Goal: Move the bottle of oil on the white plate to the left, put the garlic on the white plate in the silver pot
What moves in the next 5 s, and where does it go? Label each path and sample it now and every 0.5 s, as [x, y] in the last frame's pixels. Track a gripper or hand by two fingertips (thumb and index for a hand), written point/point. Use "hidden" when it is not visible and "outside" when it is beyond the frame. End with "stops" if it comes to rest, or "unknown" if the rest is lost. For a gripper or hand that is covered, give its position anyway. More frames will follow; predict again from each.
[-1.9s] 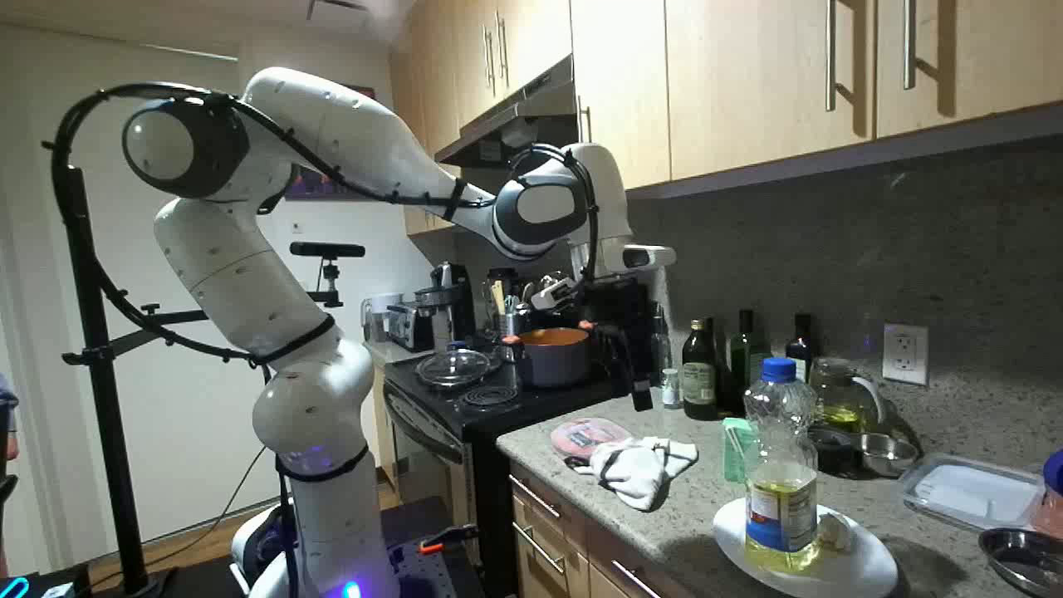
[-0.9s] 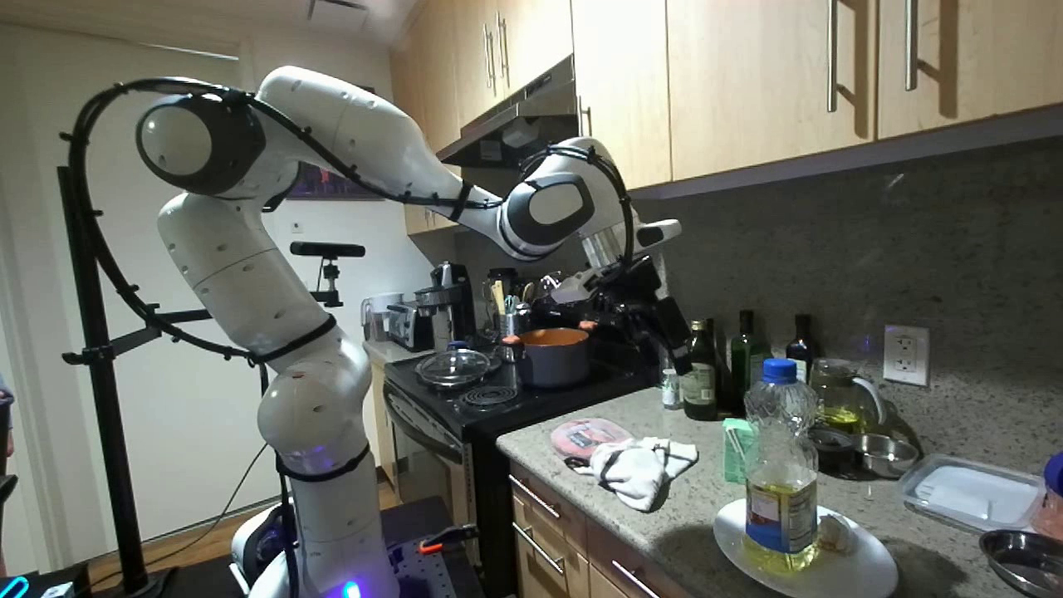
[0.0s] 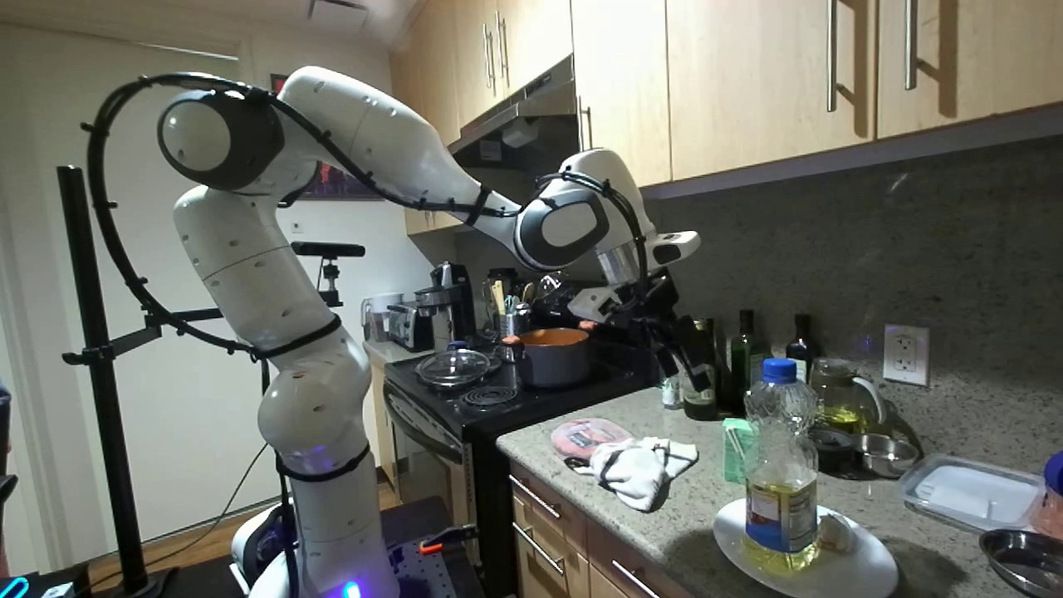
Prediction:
gripper: [705, 386]/[674, 374] [744, 397]/[707, 382] [756, 391]/[711, 375] [780, 406]/[727, 386] [781, 402]/[727, 384] [781, 386]/[717, 378] [770, 371]/[707, 369] [778, 371]/[715, 369] [792, 381]/[725, 377] [788, 383]/[723, 377] [793, 394]/[728, 385]

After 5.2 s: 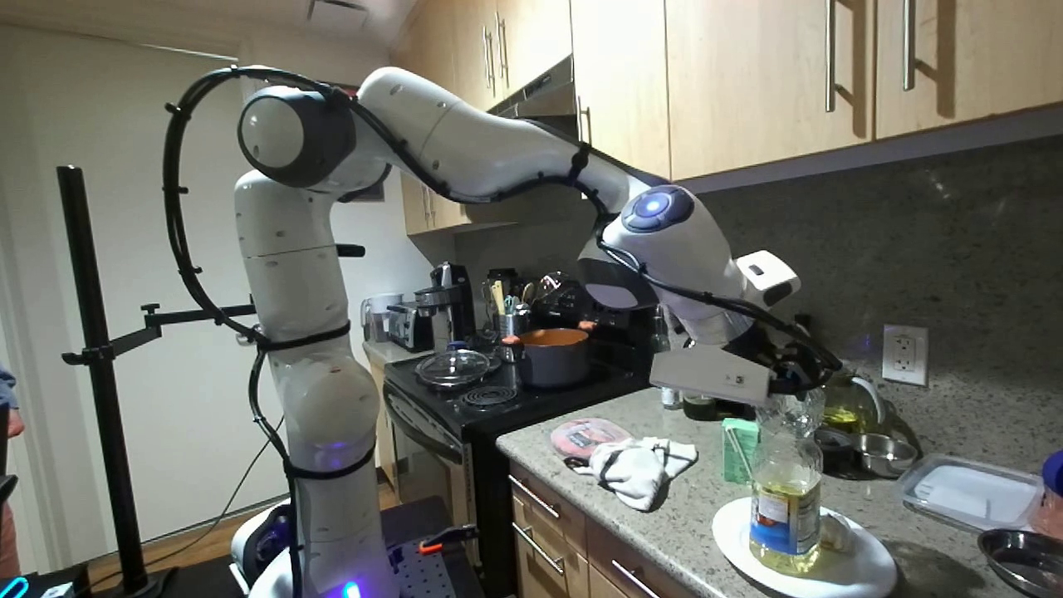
clear oil bottle with blue cap: [789, 472] [782, 472] [782, 472] [784, 472] [786, 471] [788, 469] [779, 450] [771, 432] [761, 413] [749, 398] [739, 400]
gripper: [801, 395]/[736, 386] [819, 395]/[750, 386] [824, 398]/[754, 389] [818, 409]/[749, 397] [809, 421]/[757, 412] [807, 421]/[760, 413] [802, 418]/[756, 409] [786, 388]/[743, 383] [781, 364]/[740, 362] [764, 348]/[726, 349] [756, 345]/[719, 344]

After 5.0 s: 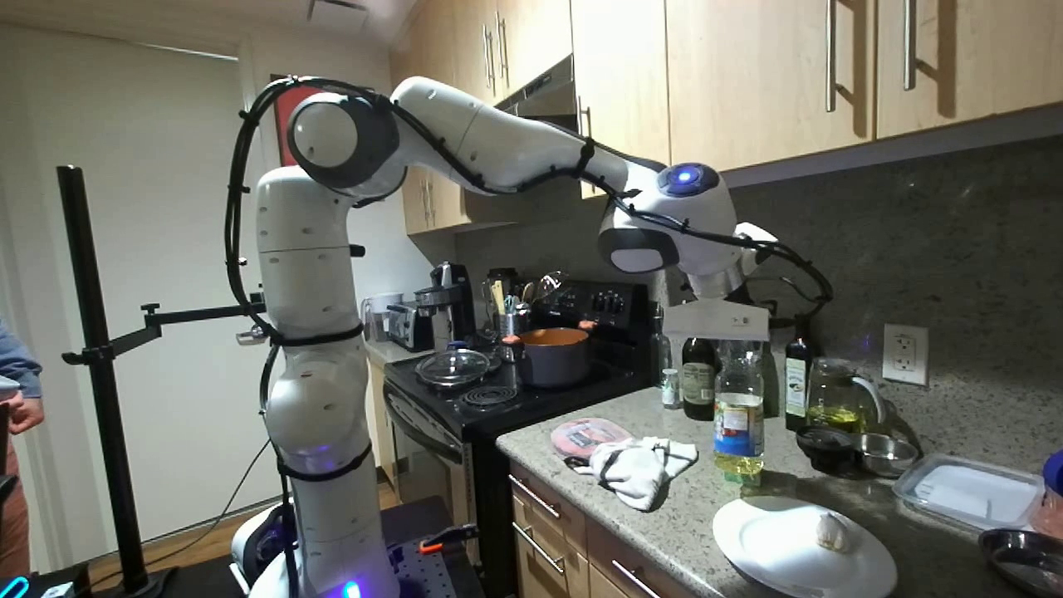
clear oil bottle with blue cap: [739, 400] [738, 403] [736, 402] [730, 364] [719, 346] [715, 344] [710, 342] [703, 341] [692, 347] [692, 360] [699, 370]
gripper: [756, 345]/[719, 344] [755, 344]/[719, 342] [754, 341]/[717, 339] [745, 312]/[709, 313] [732, 294]/[698, 296] [734, 305]/[699, 306] [724, 297]/[692, 301] [707, 285]/[678, 291] [697, 292]/[670, 297] [701, 312]/[673, 315] [718, 329]/[689, 326]

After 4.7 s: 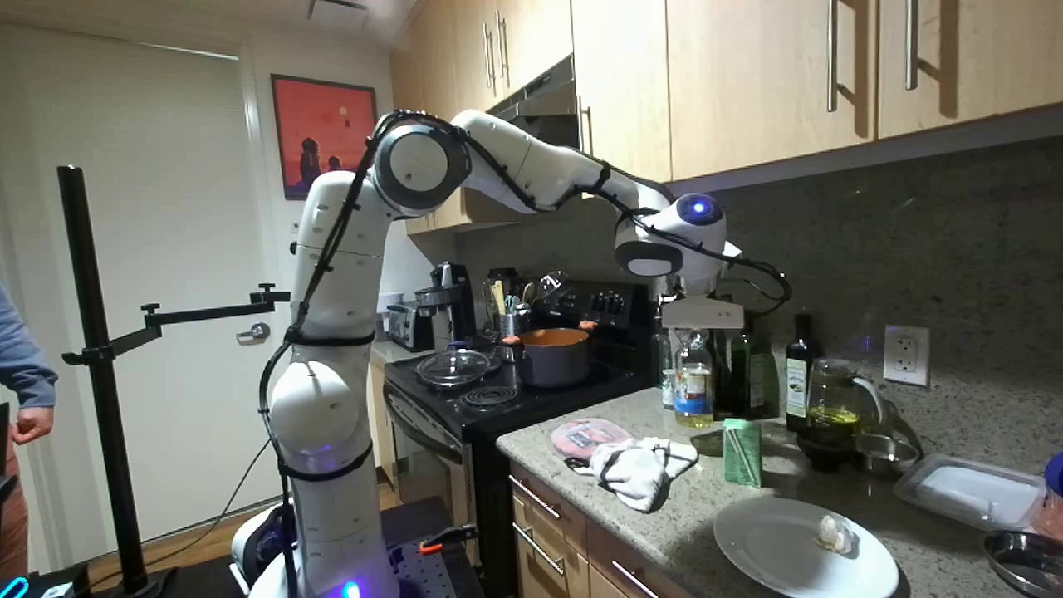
gripper: [708, 326]/[679, 326] [720, 329]/[691, 326] [706, 336]/[678, 334] [706, 348]/[679, 345] [706, 347]/[679, 344] [704, 345]/[677, 342] [709, 342]/[672, 339] [709, 330]/[669, 328] [695, 353]/[653, 346] [699, 386]/[655, 374] [721, 416]/[678, 398]

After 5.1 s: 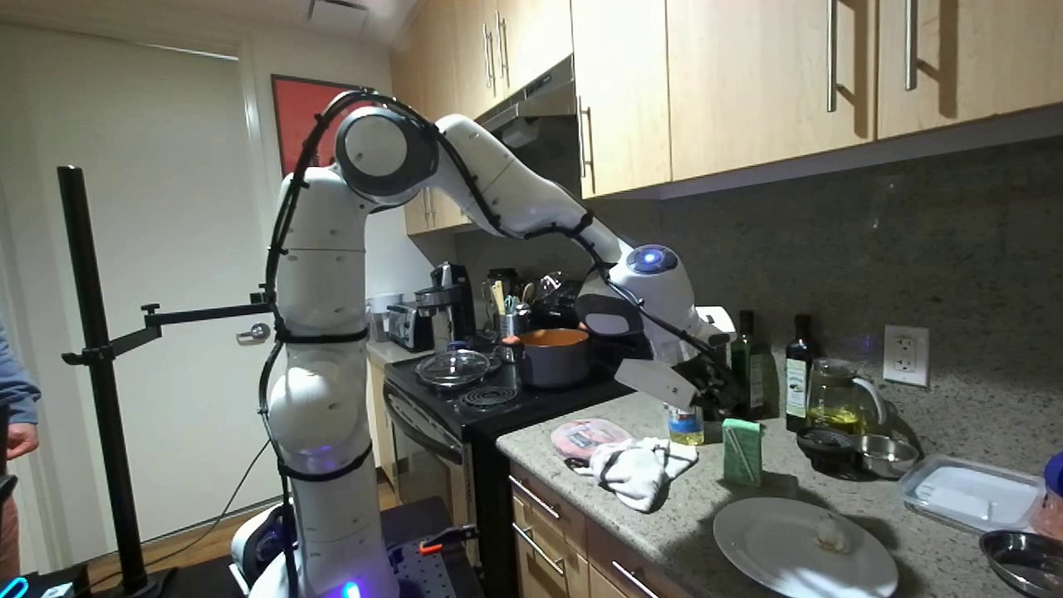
gripper: [721, 416]/[677, 398] [723, 424]/[680, 406] [763, 456]/[717, 431] [790, 495]/[744, 462] [826, 520]/[779, 485] [828, 542]/[783, 503] [827, 544]/[782, 505] [833, 538]/[786, 501] [836, 555]/[788, 516] [856, 559]/[807, 521] [853, 552]/[827, 532]

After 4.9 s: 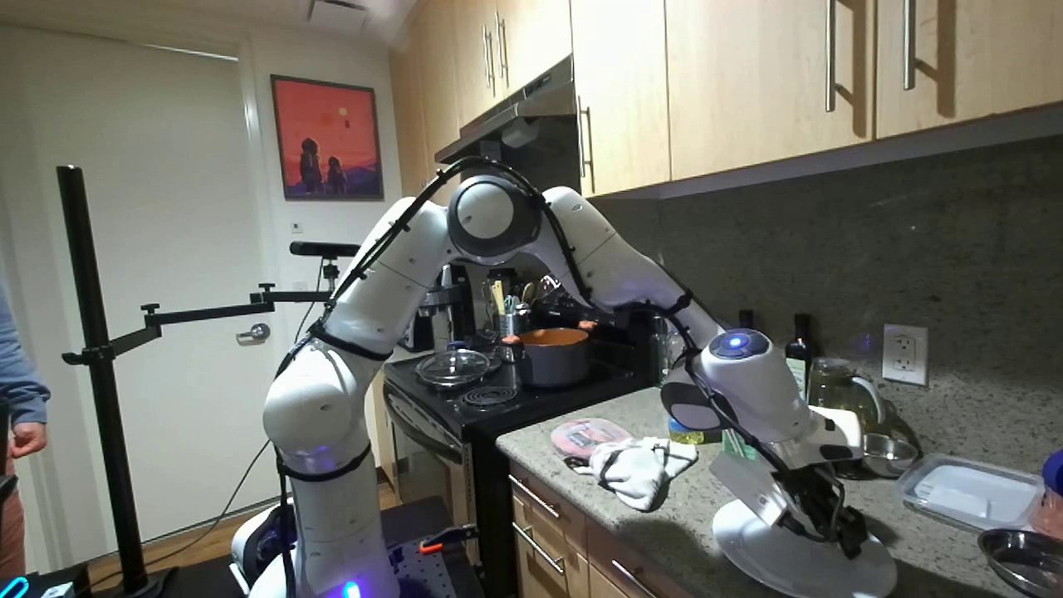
human hand: [8, 452]/[15, 457] [11, 453]/[17, 457] [15, 452]/[21, 457] [19, 450]/[26, 455] [24, 444]/[31, 449] [28, 435]/[36, 440] [28, 434]/[36, 439] [25, 436]/[33, 441] stops
gripper: [854, 554]/[824, 531] [852, 542]/[834, 529] [870, 538]/[853, 524] [920, 562]/[902, 543] [982, 580]/[962, 555] [1023, 589]/[1001, 561] outside/[1037, 576] outside outside outside outside/[1041, 529]

